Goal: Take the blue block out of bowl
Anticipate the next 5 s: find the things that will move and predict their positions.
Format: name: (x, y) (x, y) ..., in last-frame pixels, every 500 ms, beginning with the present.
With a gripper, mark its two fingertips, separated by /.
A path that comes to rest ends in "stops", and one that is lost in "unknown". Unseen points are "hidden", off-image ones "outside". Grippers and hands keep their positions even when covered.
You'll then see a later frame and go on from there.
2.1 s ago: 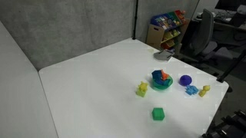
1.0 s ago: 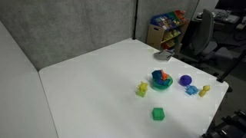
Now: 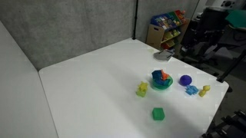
dark blue block: (157, 75) (157, 75) (157, 75) (157, 75) (157, 75) (157, 75) (157, 75) (157, 75) (157, 75) (156, 74) (155, 68)
gripper: (201, 55)/(184, 57) (194, 65)/(178, 67) (193, 69)/(178, 71) (190, 66)/(175, 68) (182, 64)/(169, 66) (172, 66)/(160, 68) (166, 69)/(156, 71) (163, 69)/(154, 72) (160, 71)/(152, 74) (158, 71)/(153, 73) (156, 65)/(151, 67)

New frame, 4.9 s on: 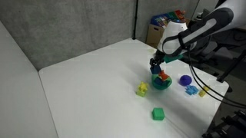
dark blue block: (156, 69) (154, 64) (152, 67) (155, 76) (157, 81) (158, 84) (157, 96) (162, 105) (164, 108) (166, 110) (167, 112)
gripper: (157, 67)/(152, 69) (155, 62)/(150, 63) (153, 64)/(148, 65) (157, 71)/(151, 74) (159, 78)/(154, 81) (159, 79)/(153, 82) (157, 90)/(152, 94) (162, 99)/(157, 104) (166, 104)/(162, 109) (167, 107)/(163, 112) (166, 106)/(162, 111)

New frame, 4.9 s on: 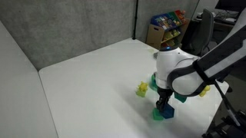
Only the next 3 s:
dark blue block: (167, 111) (168, 114) (170, 117) stops
gripper: (166, 106)/(162, 112) (167, 103)/(161, 112) (165, 99)/(158, 109) (162, 89)/(155, 97) (170, 72)/(160, 79) (189, 59)/(178, 64) (215, 41)/(204, 45)

